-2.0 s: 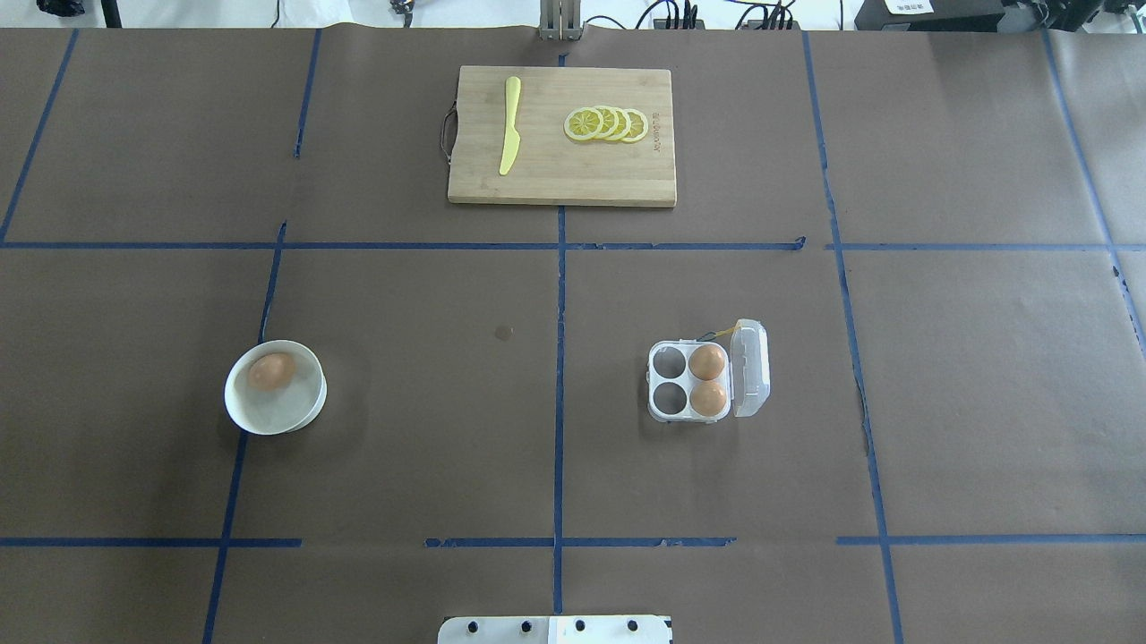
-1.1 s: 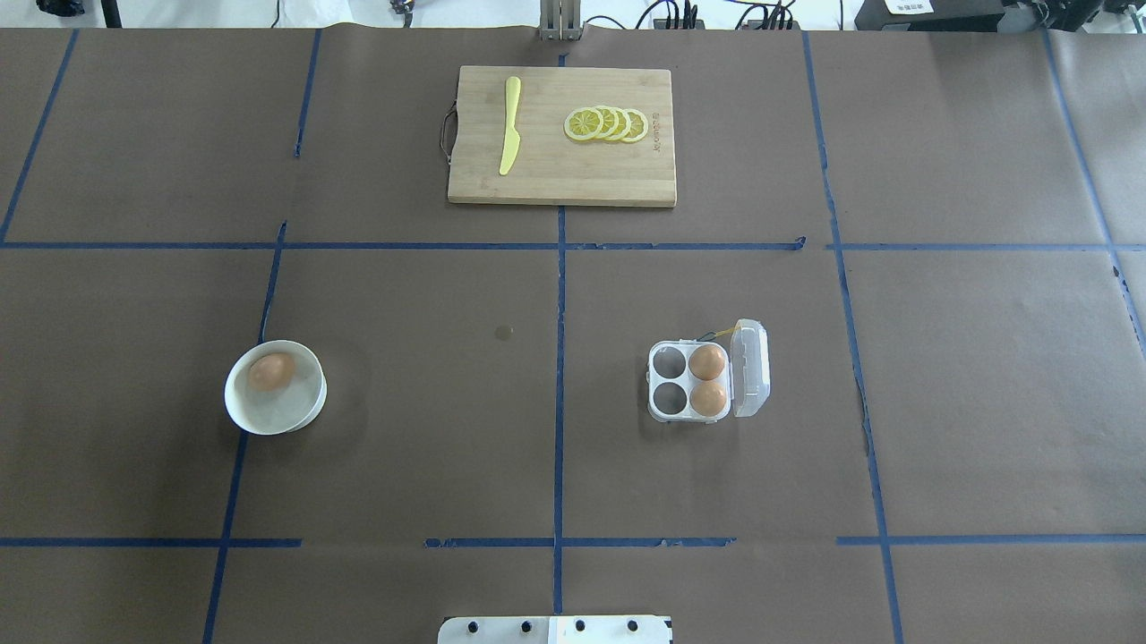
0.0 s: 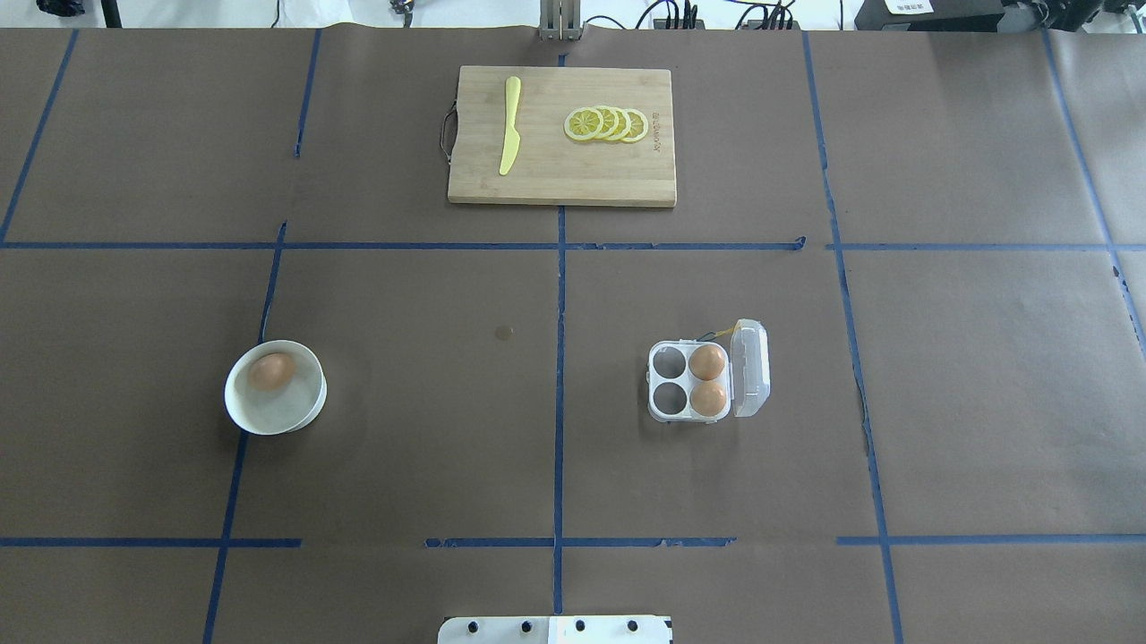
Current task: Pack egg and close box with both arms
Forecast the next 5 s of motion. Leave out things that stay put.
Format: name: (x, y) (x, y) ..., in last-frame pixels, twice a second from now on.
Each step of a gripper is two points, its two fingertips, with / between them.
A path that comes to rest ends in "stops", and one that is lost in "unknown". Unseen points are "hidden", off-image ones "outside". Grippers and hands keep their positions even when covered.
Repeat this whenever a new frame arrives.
brown egg: (270, 370) (270, 370) (270, 370) (270, 370) (270, 370) (273, 369) (276, 367) (281, 368) (284, 368) (301, 355) (332, 329)
robot's left gripper: outside (32, 87)/(77, 133) (186, 177)/(222, 222) (238, 282)/(267, 319) (247, 339)/(268, 368) (260, 356)/(280, 386) (270, 357)/(291, 386) (274, 363)/(294, 392) (287, 363)/(304, 388) (289, 353)/(306, 379) (304, 325)/(318, 355)

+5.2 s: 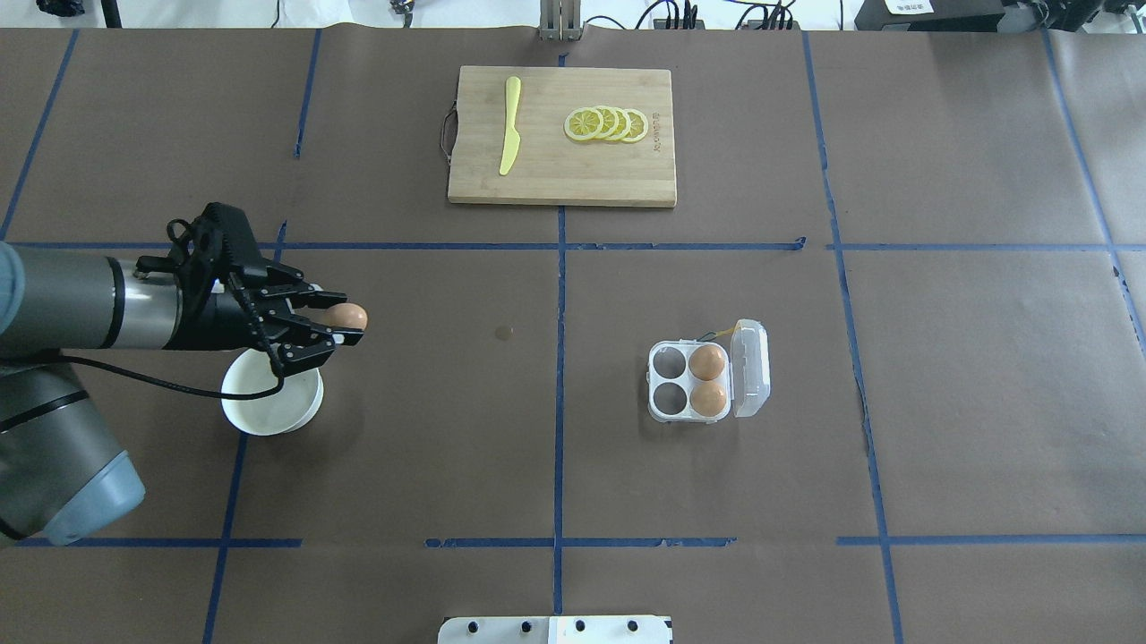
brown egg: (346, 318) (472, 295) (575, 334) (645, 370) (676, 377) (685, 377) (683, 379) (676, 391) stops
robot's left gripper: (345, 307)/(358, 338) (473, 279)/(485, 313) (580, 317)/(596, 352) (645, 355)/(665, 388) (672, 367)/(693, 398) (682, 357)/(705, 385) (679, 357)/(704, 386) (665, 348)/(708, 400) (646, 322)/(689, 378) (523, 271)/(568, 323) (283, 144)/(339, 193)

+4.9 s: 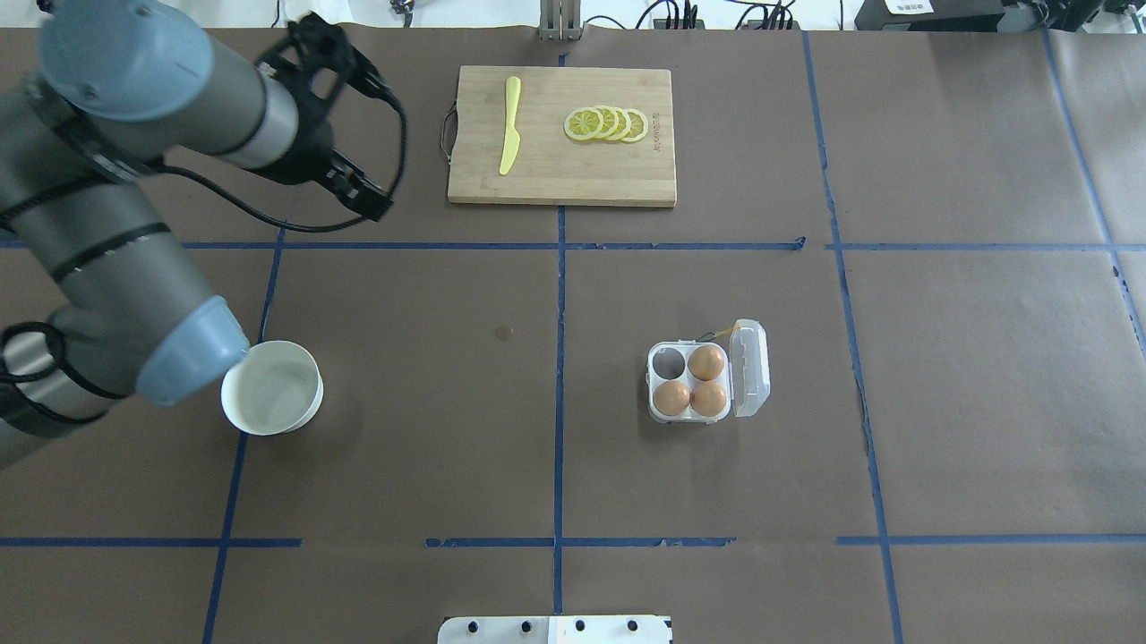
robot's left gripper: (322, 154)/(377, 205) (63, 141)/(129, 176) outside outside outside outside outside stops
robot's right gripper: outside outside outside (1128, 269)/outside (1002, 300)/(1049, 298) (886, 356)/(886, 356) (748, 371)/(748, 371) (726, 369)/(726, 369) (812, 347)/(812, 347) (990, 333)/(994, 333) outside

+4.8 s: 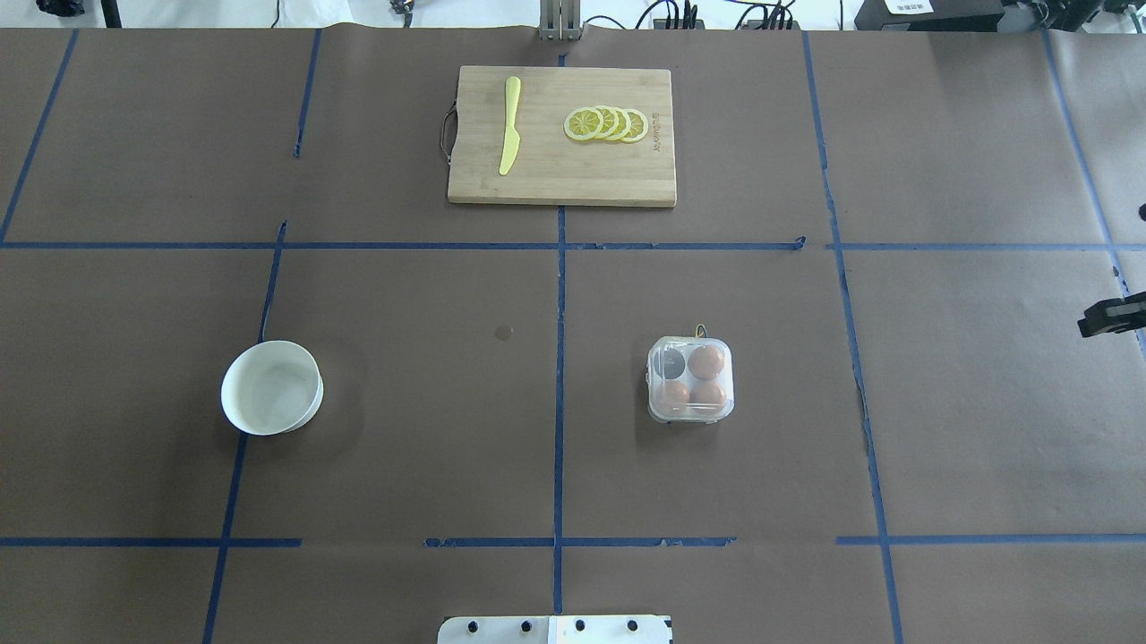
robot's right gripper: (1086, 331)/(1113, 328) outside outside outside outside stops

